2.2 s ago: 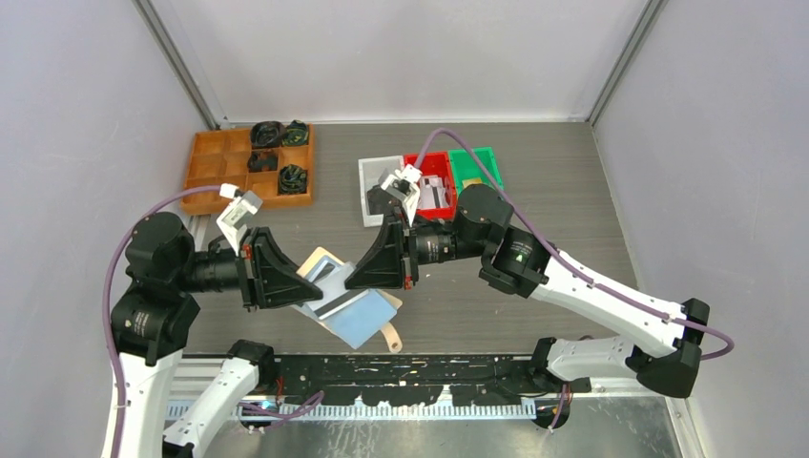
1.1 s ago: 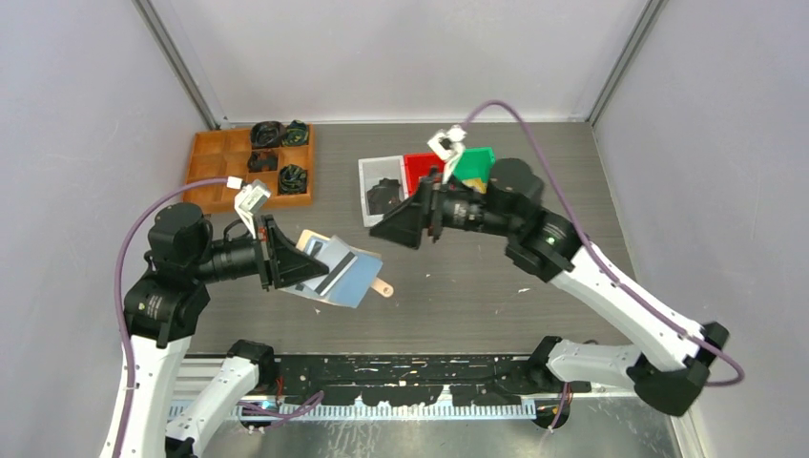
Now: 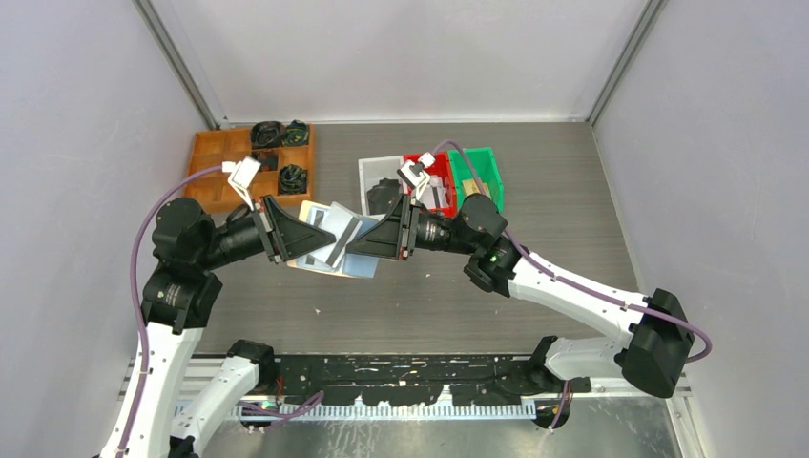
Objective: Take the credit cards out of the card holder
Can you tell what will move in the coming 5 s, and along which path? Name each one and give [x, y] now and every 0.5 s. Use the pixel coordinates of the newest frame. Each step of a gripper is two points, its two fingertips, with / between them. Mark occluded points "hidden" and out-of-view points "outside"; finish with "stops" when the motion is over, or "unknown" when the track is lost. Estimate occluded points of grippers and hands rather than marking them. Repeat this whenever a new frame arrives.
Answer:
tan card holder with blue sleeves: [334, 240] [336, 239] [337, 243] [337, 247] [333, 242] [324, 243] [324, 254] [328, 257] [329, 262] [330, 270] [331, 280]
white card with black stripe: [336, 235] [334, 233] [338, 239] [346, 246] [367, 249] [397, 213] [429, 180] [433, 190] [432, 192] [432, 192] hidden
white card with black stripe: [317, 234] [315, 232] [318, 235] [322, 238] [318, 237] [308, 240] [309, 249] [311, 252] [312, 256] [311, 263] [311, 274]
robot's left gripper: [334, 234]/[334, 234] [333, 233]/[333, 233] [335, 238]/[335, 238] [337, 241]/[337, 242] [334, 239]/[334, 240] [312, 236]/[314, 238] [316, 249]/[318, 252] [319, 252]/[320, 255] [321, 256]/[322, 259] [320, 264]/[321, 268] [321, 275]/[321, 278]
robot's right gripper: [346, 247]/[346, 246] [340, 242]/[340, 242] [345, 250]/[345, 250] [355, 256]/[355, 256] [369, 263]/[369, 263] [406, 215]/[407, 215] [432, 181]/[433, 181] [437, 194]/[437, 194] [424, 196]/[437, 196] [391, 164]/[419, 162] [351, 260]/[352, 232]

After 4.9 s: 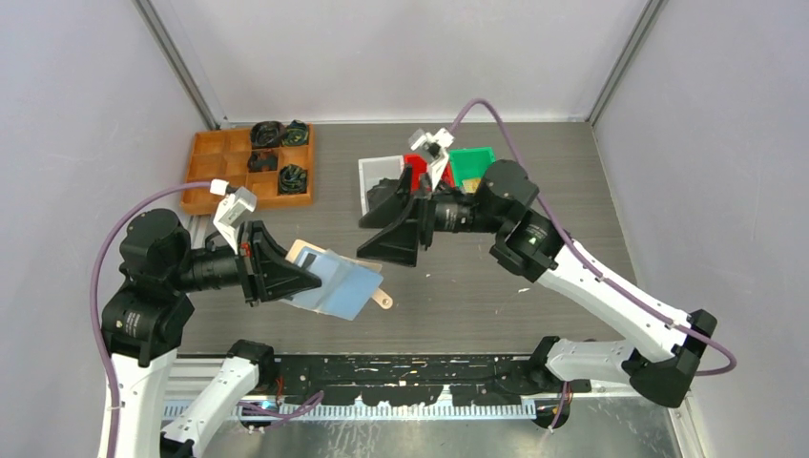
robot's left gripper: [321, 274]/[321, 278] [322, 278]/[322, 281] [324, 272]/[324, 283] [325, 269]/[324, 272] [325, 263]/[325, 265] [321, 257]/[322, 258] [304, 263]/[306, 266] [301, 263]/[303, 266] [303, 266]/[304, 269] [307, 265]/[308, 268] [311, 260]/[312, 263]
robot's right gripper: [357, 248]/[359, 221] [331, 272]/[333, 260] [338, 271]/[338, 270] [347, 272]/[347, 271] [349, 274]/[348, 271] [353, 288]/[351, 264] [345, 250]/[363, 227] [319, 274]/[342, 246] [314, 258]/[341, 231] [321, 258]/[347, 232] [354, 277]/[376, 248]

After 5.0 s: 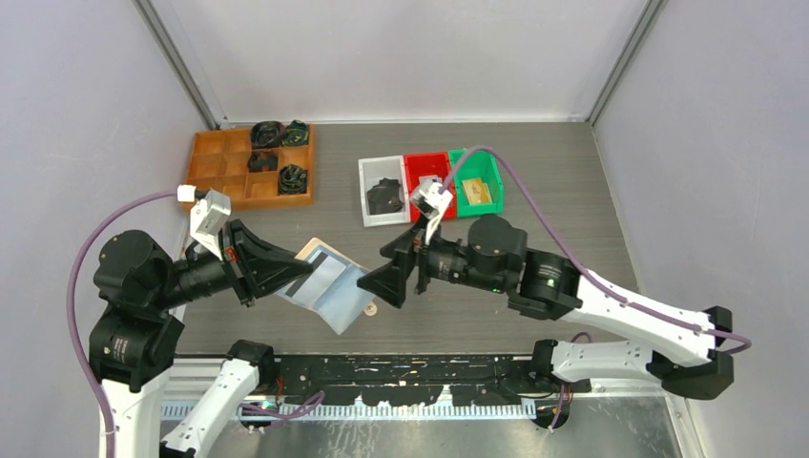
tan card holder with blue sleeves: [327, 285] [329, 281] [332, 286] [334, 290] [334, 291] [335, 296] [335, 301] [338, 299] [339, 296] [341, 262] [333, 237]
white card with black stripe: [313, 278] [318, 278] [319, 281] [319, 282] [319, 283] [319, 288] [323, 301] [325, 298] [324, 295] [328, 259] [326, 239]
robot's left gripper: [311, 260]/[312, 263] [317, 260]/[317, 262] [318, 262]/[318, 264] [318, 261]/[318, 263] [317, 260]/[317, 262] [318, 263]/[318, 268] [320, 282]/[319, 285] [320, 284]/[318, 293] [320, 291]/[320, 292] [322, 254]/[322, 255] [318, 237]/[319, 238]
robot's right gripper: [358, 280]/[379, 251] [364, 282]/[379, 246] [348, 307]/[356, 280] [343, 303]/[345, 295] [340, 302]/[340, 300] [339, 307]/[339, 305] [342, 308]/[342, 307] [341, 309]/[341, 308] [343, 312]/[343, 308] [372, 284]/[384, 250] [360, 281]/[370, 258]

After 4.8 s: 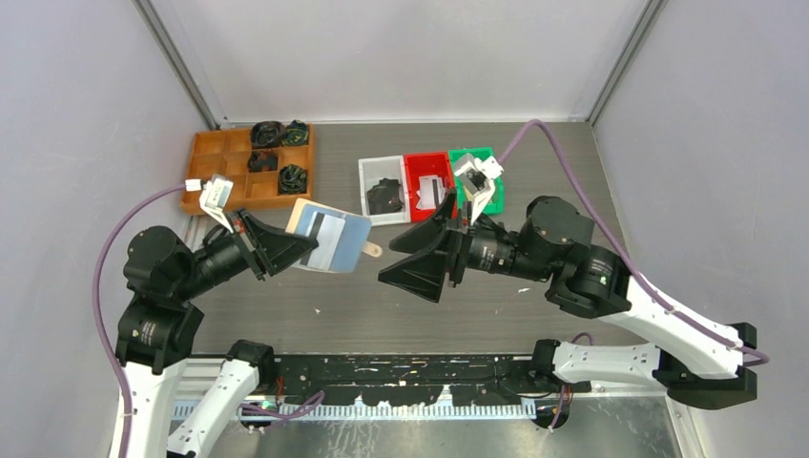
tan card holder with blue sleeves: [329, 237] [339, 237] [338, 243] [339, 247] [341, 247] [343, 253] [341, 275] [332, 297] [329, 294] [328, 287] [327, 280]
white card with black stripe: [322, 239] [330, 240] [333, 245] [334, 249] [345, 254] [388, 232] [435, 198] [441, 186] [433, 185] stops
robot's left gripper: [315, 238]/[316, 239] [325, 237]/[325, 238] [328, 244]/[328, 245] [328, 245]/[328, 246] [329, 246]/[329, 247] [325, 245]/[326, 246] [318, 271]/[319, 274] [308, 288]/[308, 291] [307, 281]/[309, 285] [307, 270]/[310, 276] [316, 257]/[318, 263]
robot's right gripper: [376, 272]/[387, 244] [354, 277]/[362, 261] [348, 260]/[352, 253] [344, 256]/[344, 255] [352, 260]/[352, 260] [396, 253]/[396, 253] [436, 196]/[437, 196] [443, 182]/[443, 182] [435, 178]/[435, 178] [420, 179]/[441, 182] [353, 268]/[364, 254]

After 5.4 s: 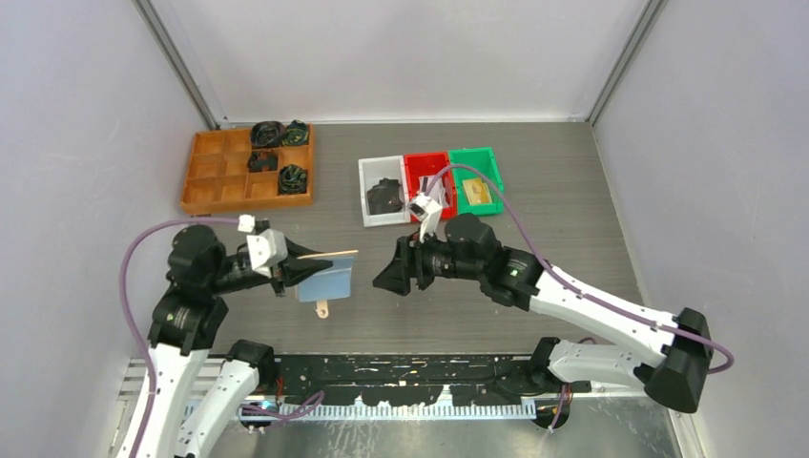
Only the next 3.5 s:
tan card holder with blue sleeves: [326, 275] [362, 287] [367, 275] [365, 270] stops
robot's left gripper: [331, 256]/[332, 260] [374, 270]/[374, 273] [388, 258]/[389, 263] [335, 236]/[338, 260] [277, 229]/[307, 241] [274, 231]/[306, 234] [268, 227]/[302, 227] [269, 221]/[303, 221]
robot's right gripper: [374, 282]/[390, 271] [408, 254]/[435, 247] [436, 237]/[473, 236] [450, 227]/[488, 231] [532, 218]/[567, 238] [559, 220]/[588, 244] [530, 224]/[563, 238] [530, 217]/[562, 230]

